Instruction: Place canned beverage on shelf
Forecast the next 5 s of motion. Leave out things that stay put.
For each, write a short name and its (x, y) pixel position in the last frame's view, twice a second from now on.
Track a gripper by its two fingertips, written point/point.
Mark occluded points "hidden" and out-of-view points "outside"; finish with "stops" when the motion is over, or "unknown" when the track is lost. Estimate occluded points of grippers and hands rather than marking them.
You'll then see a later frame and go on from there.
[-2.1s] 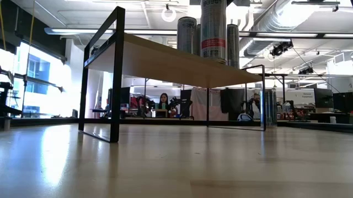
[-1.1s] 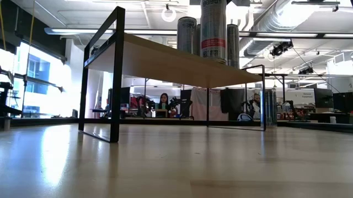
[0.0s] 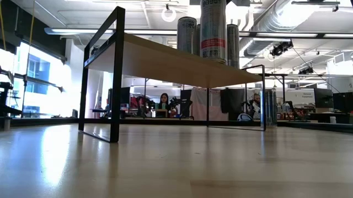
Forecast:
robot's right gripper: (213, 0)/(217, 14) outside/(219, 9) outside outside outside outside outside outside outside (260, 7)/(260, 7) outside

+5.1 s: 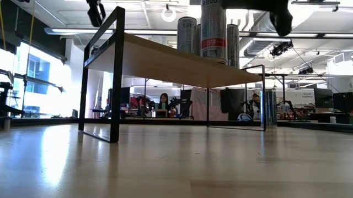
silver can with red band: (213, 29) (213, 29) (213, 29) (213, 29) (213, 29) (212, 29) (211, 30) (209, 31) (207, 32) stops
robot's right gripper: (223, 3)/(223, 3) (228, 14)/(228, 14) (235, 35)/(235, 35) (233, 37)/(233, 37) (225, 45)/(225, 45) (222, 48)/(222, 48) (220, 49)/(220, 49) (220, 50)/(220, 50) (215, 50)/(215, 50) (205, 48)/(205, 48) (206, 50)/(206, 50)

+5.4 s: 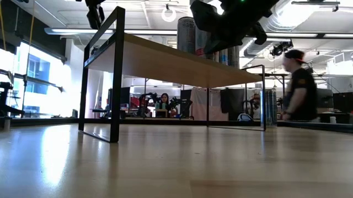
robot's right gripper: (205, 53)/(205, 53) (206, 47)/(206, 47) (223, 42)/(223, 42) (212, 35)/(212, 35) (211, 37)/(211, 37) (210, 40)/(210, 40) (205, 21)/(205, 21) outside outside outside outside

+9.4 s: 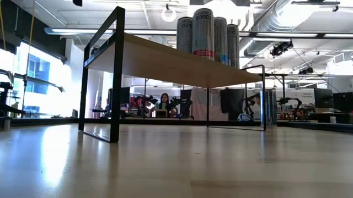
silver can with blue stripe: (269, 108) (269, 108) (269, 108) (269, 108) (269, 108) (269, 108) (269, 108) (269, 108) (269, 108) (269, 105) (278, 87)
robot's left gripper: outside outside outside outside outside outside (119, 1)/outside (119, 1)/outside (119, 1)/outside (121, 4)/outside outside
robot's right gripper: outside outside (243, 44)/(264, 49) (252, 81)/(273, 79) (257, 94)/(277, 91) (253, 98)/(274, 97) (258, 102)/(279, 100) (256, 104)/(277, 103) (256, 104)/(277, 103) (261, 104)/(273, 103) (264, 86)/(275, 86)

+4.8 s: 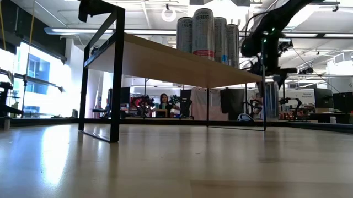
silver can with blue stripe: (270, 101) (288, 67) (295, 32) hidden hidden hidden hidden (199, 23) (196, 24) stops
robot's left gripper: (122, 3)/outside outside outside outside outside outside outside outside outside stops
robot's right gripper: (263, 98)/(274, 97) (277, 65)/(287, 68) (288, 26)/(296, 37) outside/(285, 7) outside outside outside/(197, 11) (191, 14)/(197, 24) (188, 18)/(194, 29) stops

